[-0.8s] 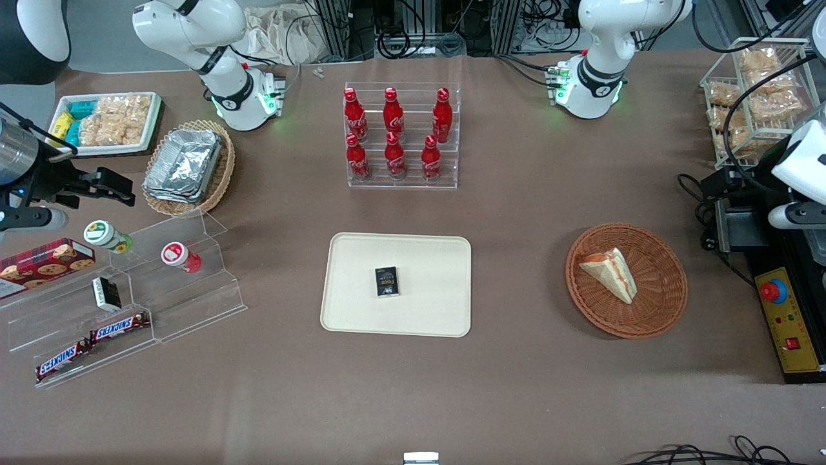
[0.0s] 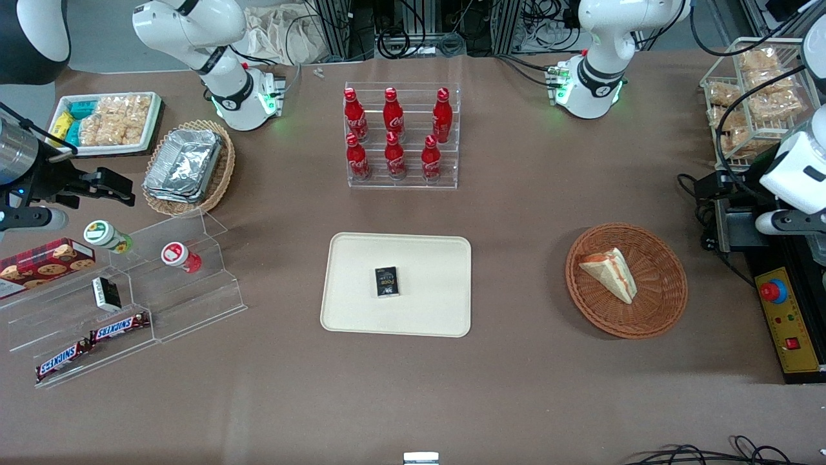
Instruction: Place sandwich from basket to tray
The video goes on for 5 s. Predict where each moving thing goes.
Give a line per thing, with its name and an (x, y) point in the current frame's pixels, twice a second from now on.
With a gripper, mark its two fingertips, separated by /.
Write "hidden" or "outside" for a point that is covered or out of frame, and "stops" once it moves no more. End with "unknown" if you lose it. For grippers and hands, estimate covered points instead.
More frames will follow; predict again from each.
wrapped triangular sandwich: (612, 274) (612, 274) (612, 274) (612, 274) (612, 274) (612, 274) (620, 266) (637, 251) (639, 241) (551, 246) (478, 262)
gripper: (698, 209)/(752, 207) (685, 217)/(737, 216) (663, 215)/(712, 213) (631, 255)/(668, 241) (618, 277)/(642, 255) (607, 282)/(628, 260) (608, 276)/(621, 260) (639, 246)/(646, 239) (647, 230)/(653, 227) (551, 226)/(559, 226) (470, 247)/(477, 248)

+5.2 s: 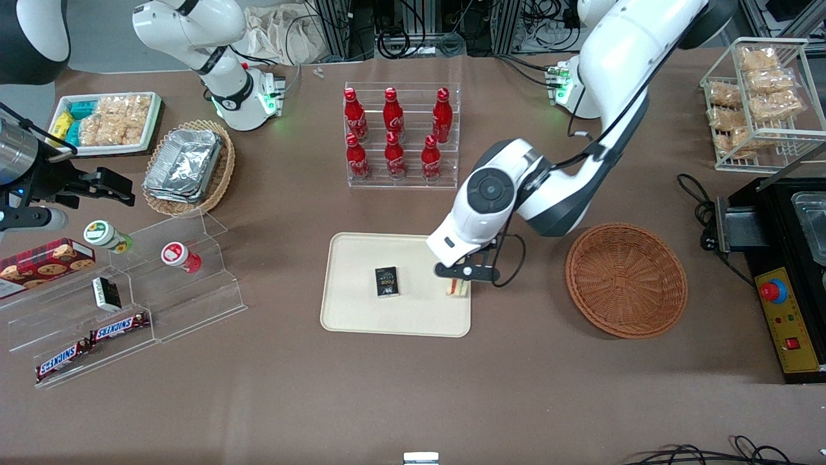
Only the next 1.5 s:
gripper: (455, 254)/(461, 254) (449, 272)/(454, 273) (451, 269)/(479, 269) (530, 250)/(577, 248)

